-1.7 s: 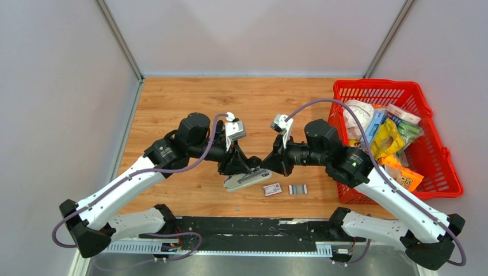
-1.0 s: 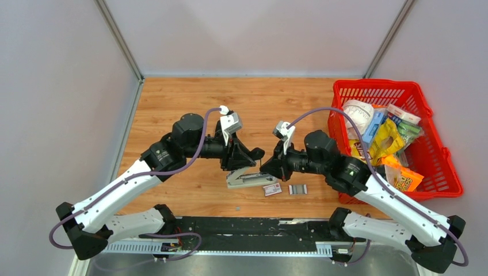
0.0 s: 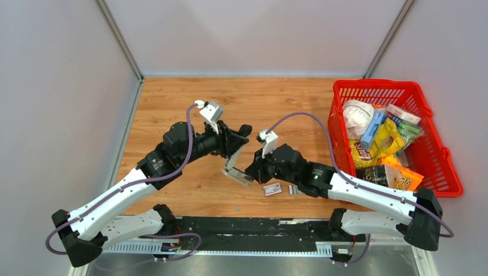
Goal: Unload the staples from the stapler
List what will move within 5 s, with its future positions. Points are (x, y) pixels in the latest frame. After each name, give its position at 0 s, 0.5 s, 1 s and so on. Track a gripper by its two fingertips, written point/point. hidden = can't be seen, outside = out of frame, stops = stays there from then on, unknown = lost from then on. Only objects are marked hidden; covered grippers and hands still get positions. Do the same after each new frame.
grey and black stapler: (238, 159) (235, 156) (230, 153) (234, 141) (232, 139) (231, 138) (228, 139) (232, 133) (234, 132) stops
robot's left gripper: (243, 134)/(247, 138) (240, 123)/(246, 125) (237, 122)/(243, 124) (233, 122)/(239, 124) (226, 118)/(232, 120) (224, 118)/(231, 120) (220, 119)/(227, 121) (222, 121)/(229, 123) (230, 125)/(235, 127) (234, 124)/(240, 126) (237, 121)/(243, 122)
robot's right gripper: (245, 171)/(245, 171) (238, 174)/(238, 174) (234, 168)/(234, 168) (238, 167)/(238, 167) (251, 168)/(251, 168) (248, 172)/(248, 172) (240, 159)/(240, 159) (240, 137)/(240, 137) (244, 131)/(244, 131) (270, 132)/(270, 132) (278, 137)/(278, 137)

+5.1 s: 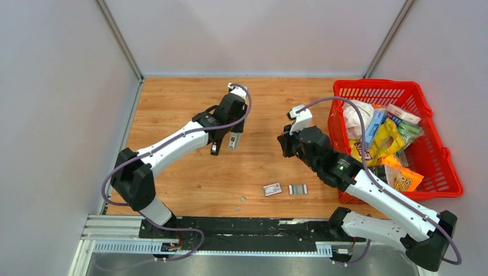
robot's left gripper: (235, 122)/(241, 123) (236, 131)/(241, 132) (239, 130)/(244, 131) (235, 130)/(240, 131) (227, 118)/(238, 119) (226, 143)/(235, 146) (221, 150)/(229, 154) (204, 152)/(212, 157) (191, 154)/(200, 159) stops
robot's right gripper: (279, 137)/(279, 137) (278, 139)/(278, 139) (277, 139)/(277, 139) (272, 142)/(281, 139) (272, 149)/(284, 144) (271, 166)/(284, 161) (253, 190)/(264, 183) (239, 197)/(247, 189) (237, 200)/(245, 192) (239, 202)/(245, 195) (241, 200)/(243, 198)

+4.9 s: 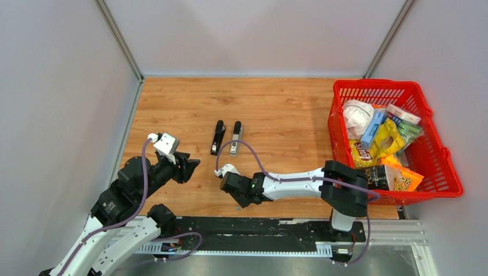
robot's right gripper: (241, 200)/(243, 198) (244, 198)/(245, 196) (263, 188)/(265, 187) (293, 182)/(295, 182) (300, 187)/(303, 187) (300, 187)/(302, 187) (298, 186)/(300, 186) (296, 186)/(300, 186) (296, 184)/(301, 185) (279, 183)/(285, 183) (248, 198)/(257, 193)

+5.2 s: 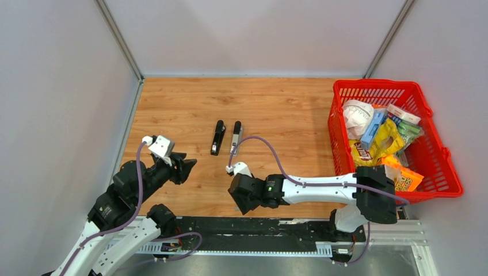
robot's right gripper: (240, 206)/(251, 198) (236, 216)/(244, 202) (235, 216)/(238, 201) (236, 212)/(240, 199) (237, 212)/(240, 199) (236, 210)/(240, 197) (236, 206)/(240, 195) (237, 206)/(241, 196) (239, 206)/(243, 197) (240, 204)/(242, 200) (242, 203)/(243, 201)

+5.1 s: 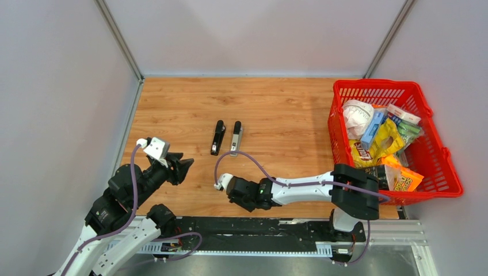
robot's left gripper: (184, 153)/(193, 158) (184, 153)/(193, 158) (184, 154)/(193, 159) (185, 154)/(194, 159) (185, 154)/(194, 160) (185, 154)/(194, 160) (185, 154)/(194, 160) (185, 154)/(194, 160) (185, 154)/(194, 160) (188, 155)/(197, 160) (196, 157)/(205, 161)
robot's right gripper: (244, 203)/(245, 201) (258, 197)/(259, 195) (282, 186)/(284, 185) (296, 187)/(298, 186) (300, 188)/(302, 188) (300, 190)/(302, 190) (298, 189)/(300, 189) (296, 190)/(299, 189) (296, 189)/(301, 189) (303, 185)/(310, 186) (307, 184)/(312, 185)

